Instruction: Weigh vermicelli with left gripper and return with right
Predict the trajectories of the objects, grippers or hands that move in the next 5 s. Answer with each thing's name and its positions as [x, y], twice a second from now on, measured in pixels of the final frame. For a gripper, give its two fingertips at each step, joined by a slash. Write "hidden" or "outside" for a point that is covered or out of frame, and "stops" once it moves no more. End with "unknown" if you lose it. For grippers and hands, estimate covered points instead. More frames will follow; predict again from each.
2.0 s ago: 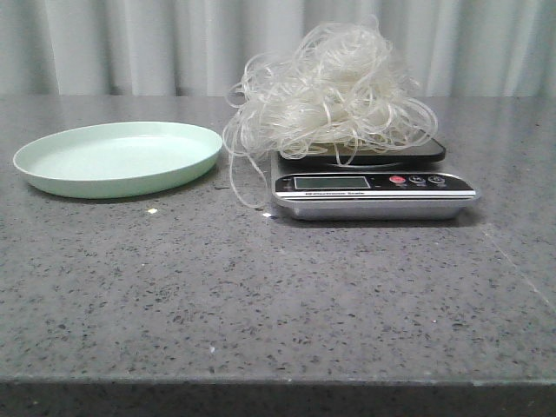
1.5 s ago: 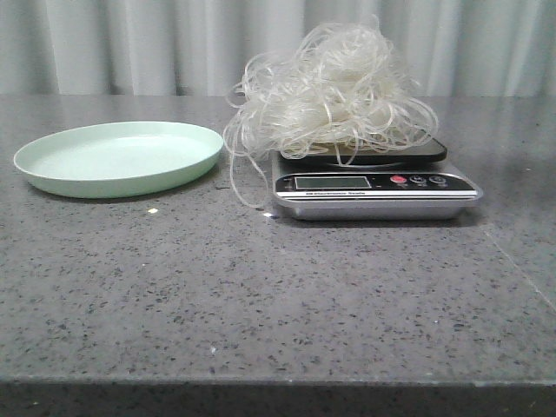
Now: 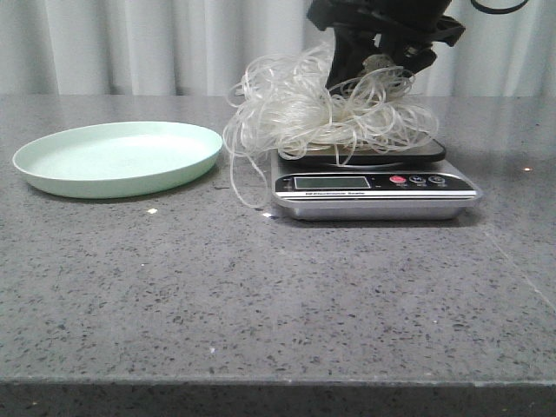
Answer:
white vermicelli bundle: [328, 108] [326, 80] [269, 26] [159, 30] [116, 87] [116, 132] [117, 130] [123, 124] stops
black robot gripper: [333, 93]/[388, 92] [334, 92]/[388, 91] outside outside outside [107, 105]/[157, 102] [96, 106]/[168, 101] [136, 26]/[195, 43] outside outside outside

